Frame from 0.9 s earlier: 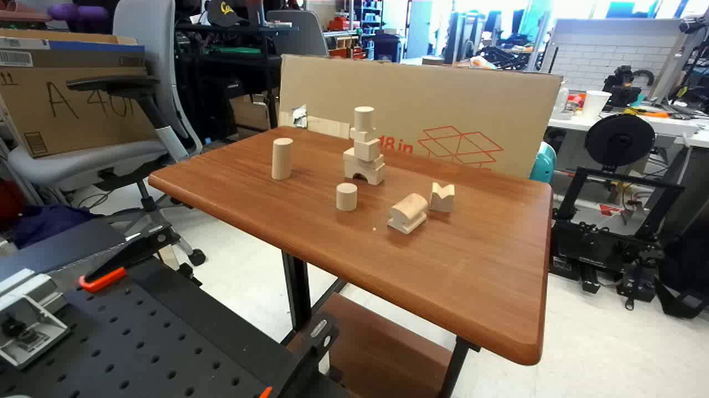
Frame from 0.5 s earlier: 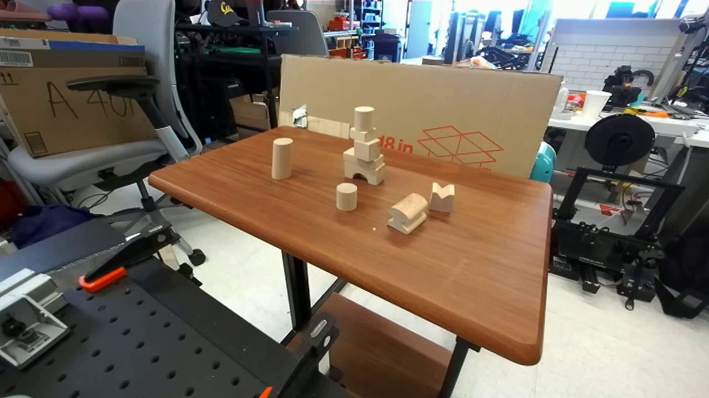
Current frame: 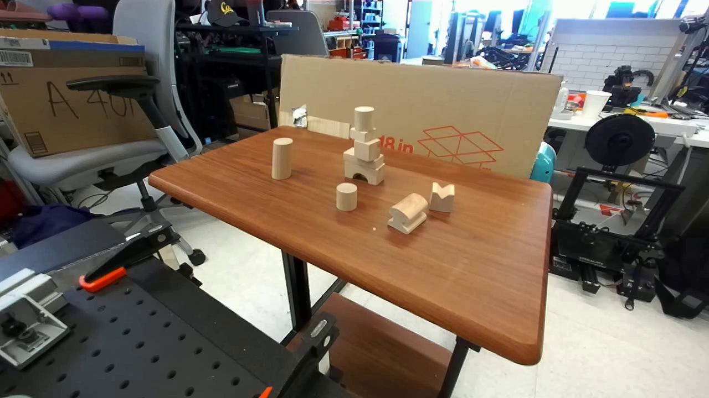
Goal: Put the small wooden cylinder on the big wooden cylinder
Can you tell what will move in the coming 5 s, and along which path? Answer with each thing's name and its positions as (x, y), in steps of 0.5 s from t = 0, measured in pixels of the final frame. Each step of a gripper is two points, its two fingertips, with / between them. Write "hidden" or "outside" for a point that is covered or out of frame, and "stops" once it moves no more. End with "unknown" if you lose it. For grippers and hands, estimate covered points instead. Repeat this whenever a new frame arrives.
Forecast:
small wooden cylinder: (347, 197) (347, 197) (347, 197) (347, 197) (346, 197) (334, 191) (301, 148) (282, 109) (282, 104) (281, 118) (282, 126)
gripper: outside (335, 70)/(262, 65) (360, 190)/(305, 173) (376, 211)/(324, 197) (361, 212)/(328, 203) (347, 207)/(330, 202) (310, 163)/(292, 160) (286, 116)/(270, 113) (291, 114)/(276, 110) (289, 130)/(274, 126) (290, 137)/(277, 133)

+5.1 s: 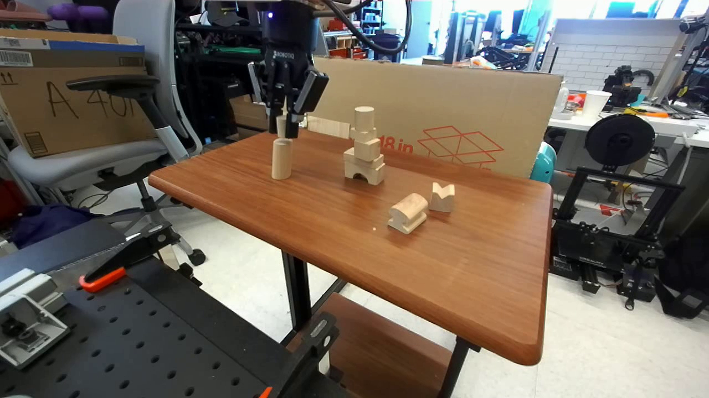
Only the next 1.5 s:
gripper: (290, 138)/(276, 134) (285, 141)/(272, 137) (292, 141)/(268, 133) (293, 107)/(254, 99)

